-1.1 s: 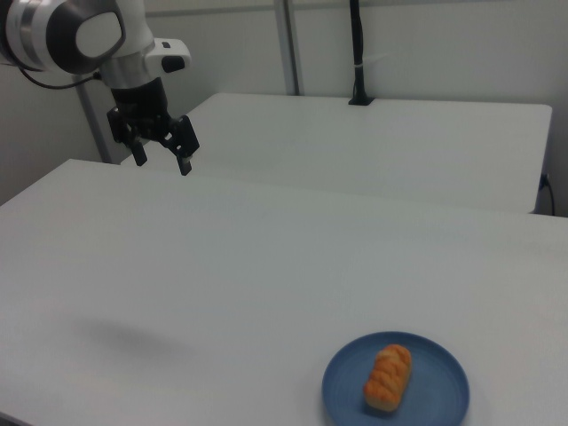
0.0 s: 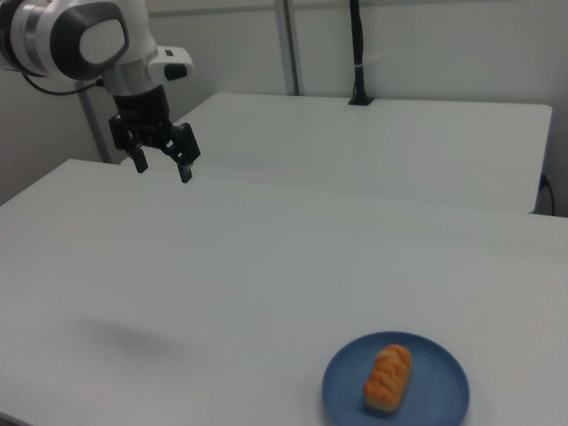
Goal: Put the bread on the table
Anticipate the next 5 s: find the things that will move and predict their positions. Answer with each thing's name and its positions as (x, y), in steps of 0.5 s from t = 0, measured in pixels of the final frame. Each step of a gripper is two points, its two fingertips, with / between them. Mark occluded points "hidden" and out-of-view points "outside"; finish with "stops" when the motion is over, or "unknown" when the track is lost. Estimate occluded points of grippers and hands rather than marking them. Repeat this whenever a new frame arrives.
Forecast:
golden bread loaf: (388, 378) (388, 378) (388, 378) (388, 378) (388, 378) (388, 378) (388, 378) (388, 372) (365, 341) (264, 286) (163, 231)
gripper: (186, 180)/(146, 171) (199, 183)/(160, 174) (271, 195)/(229, 185) (369, 256)/(322, 243) (404, 324)/(354, 310) (410, 363)/(359, 350) (412, 388)/(371, 378) (404, 387)/(380, 381) (397, 350)/(373, 345) (322, 267)/(298, 265) (194, 203)/(170, 203)

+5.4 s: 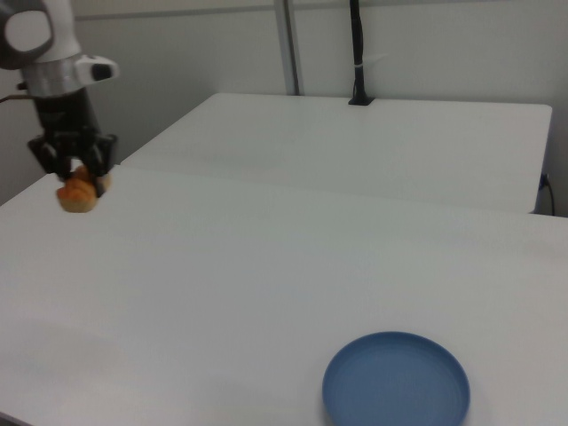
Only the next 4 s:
golden bread loaf: (83, 187) (59, 227) (34, 266) (26, 286) (26, 295) (27, 304) stops
gripper: (103, 194)/(79, 194) (38, 227)/(16, 227) (36, 268)/(17, 266) (33, 301)/(15, 298) (39, 310)/(17, 306) (45, 286)/(14, 280) (81, 216)/(53, 207) (132, 183)/(103, 172) (168, 181)/(132, 171)

